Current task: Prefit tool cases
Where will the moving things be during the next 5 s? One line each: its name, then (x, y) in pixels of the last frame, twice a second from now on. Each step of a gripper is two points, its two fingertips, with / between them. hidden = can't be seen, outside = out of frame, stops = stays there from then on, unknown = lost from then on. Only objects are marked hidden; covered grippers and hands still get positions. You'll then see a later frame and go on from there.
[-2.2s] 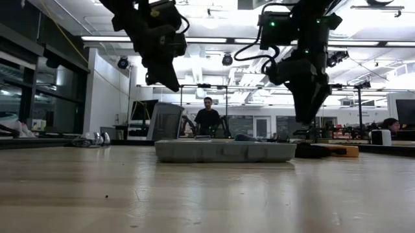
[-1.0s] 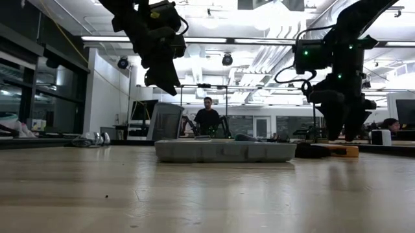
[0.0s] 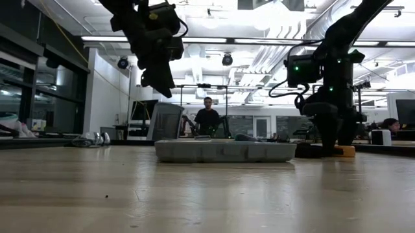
orange and black tool: (333, 150) (333, 151) (335, 149) (304, 114) (278, 91) (249, 106) (238, 120) (233, 130) (233, 136) (235, 139) (235, 140)
robot's left gripper: (170, 97)/(173, 89) (168, 98)/(171, 91) (165, 99)/(168, 92) (165, 99)/(167, 92) (166, 99)/(168, 92) (166, 98)/(168, 91) (166, 99)/(168, 92) (167, 98)/(169, 92) (167, 98)/(169, 92) (167, 98)/(169, 92) (163, 100)/(165, 93)
robot's right gripper: (328, 154)/(342, 154) (325, 154)/(338, 155) (326, 155)/(340, 155) (297, 115)/(310, 122) (269, 85)/(278, 97) (243, 103)/(246, 111) (236, 133)/(235, 135) (230, 132)/(228, 133) (231, 146)/(229, 144) (234, 143)/(232, 141) (217, 105)/(223, 115)

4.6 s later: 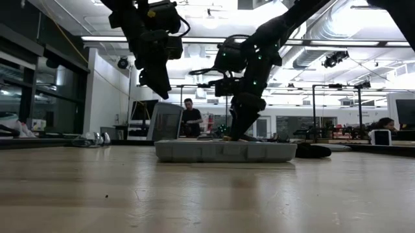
robot's left gripper: (167, 98)/(169, 92) (164, 97)/(166, 91) (168, 77)/(170, 71) (170, 80)/(173, 74) (167, 81)/(169, 76) (162, 84)/(164, 79) (67, 93)/(63, 85) outside outside outside (41, 146)/(41, 146)
robot's right gripper: (234, 140)/(232, 138) (205, 86)/(211, 102) (197, 100)/(197, 101) (180, 87)/(180, 87) (181, 87)/(181, 87) (193, 108)/(193, 108) (226, 86)/(226, 86) (234, 94)/(234, 94) (248, 101)/(248, 101) (263, 79)/(263, 79) (265, 78)/(265, 78)

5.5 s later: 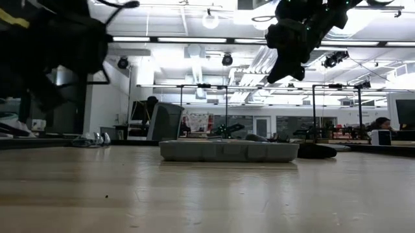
clear-handled tester screwdriver: hidden hidden hidden hidden (3, 149) (9, 148) stops
robot's left gripper: outside outside outside (69, 146)/(69, 146) (28, 132)/(21, 133) outside (14, 157)/(14, 158) (25, 131)/(29, 131) (42, 131)/(45, 132) (27, 123)/(27, 123) (20, 116)/(20, 116)
robot's right gripper: (270, 82)/(270, 82) (269, 82)/(269, 82) (266, 81)/(266, 81) (264, 80)/(264, 80) (267, 82)/(267, 82) (268, 83)/(268, 83) (269, 84)/(269, 84) (272, 89)/(272, 89) (274, 91)/(275, 91) stops

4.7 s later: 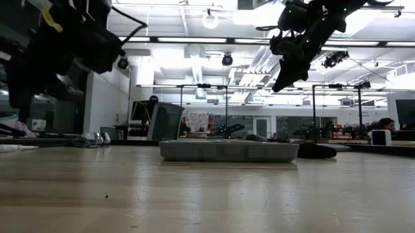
clear-handled tester screwdriver: (11, 148) (11, 148) (10, 148) (35, 148) (61, 149) (76, 149) (85, 149) (95, 150) (98, 151) (102, 150) (105, 150)
robot's left gripper: (16, 104)/(16, 104) (17, 123)/(17, 123) outside (31, 153)/(31, 153) (59, 138)/(59, 138) (46, 144)/(46, 144) (75, 154)/(75, 154) (104, 133)/(104, 133) (102, 151)/(102, 151) (127, 150)/(127, 150) (131, 141)/(131, 141)
robot's right gripper: (274, 91)/(274, 91) (277, 93)/(277, 93) (282, 96)/(283, 96) (281, 95)/(281, 95) (285, 97)/(285, 97) (285, 97)/(285, 97) (290, 99)/(290, 99) (289, 97)/(289, 97) (287, 96)/(287, 96) stops

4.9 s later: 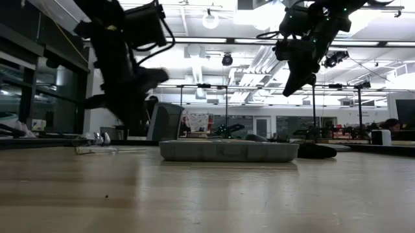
clear-handled tester screwdriver: (105, 150) (102, 150) (102, 149) (92, 148) (89, 148) (89, 148) (89, 148) (89, 148) (94, 149) (118, 150) (119, 150)
robot's left gripper: (140, 134)/(140, 134) (91, 155)/(91, 155) (113, 151)/(113, 151) (104, 150)/(104, 150) (117, 118)/(117, 118) (88, 118)/(92, 118) (75, 139)/(80, 139) (78, 139)/(83, 140) (76, 158)/(80, 162) (118, 155)/(118, 155) (119, 140)/(120, 140)
robot's right gripper: (286, 95)/(286, 95) (285, 95)/(285, 95) (284, 95)/(284, 95) (284, 95)/(284, 95) (270, 85)/(271, 86) (254, 91)/(255, 96) (254, 92)/(256, 98) (217, 87)/(218, 90) (219, 96)/(220, 97) (214, 92)/(214, 93) (220, 91)/(220, 91)

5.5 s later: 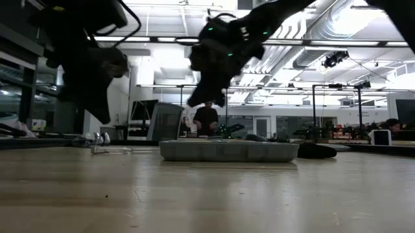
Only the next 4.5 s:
orange and black tool: (235, 142) (235, 142) (235, 142) (235, 142) (240, 142) (245, 142) stops
gray plastic tool case: (229, 151) (229, 151) (229, 151) (229, 151) (235, 151) (239, 151) (241, 151) stops
clear-handled tester screwdriver: (119, 150) (119, 150) (119, 150) (118, 150) (120, 149) (121, 148) (121, 148) (121, 149) (133, 142) (163, 123)
black-handled tool: (315, 151) (315, 151) (315, 151) (315, 151) (319, 151) (323, 151) stops
robot's left gripper: (108, 123)/(108, 123) (104, 118)/(104, 118) (108, 117)/(108, 117) (116, 122)/(117, 121) (110, 146)/(110, 145) (120, 129)/(119, 129) (119, 150)/(112, 154) (109, 162)/(109, 163) (116, 151)/(116, 151) (143, 123)/(143, 123)
robot's right gripper: (191, 104)/(191, 104) (155, 130)/(155, 130) (152, 139)/(152, 139) (153, 148)/(153, 148) (155, 152)/(155, 152) (161, 163)/(161, 163) (159, 163)/(159, 163) (158, 160)/(158, 160) (175, 108)/(175, 109) (208, 101)/(208, 101)

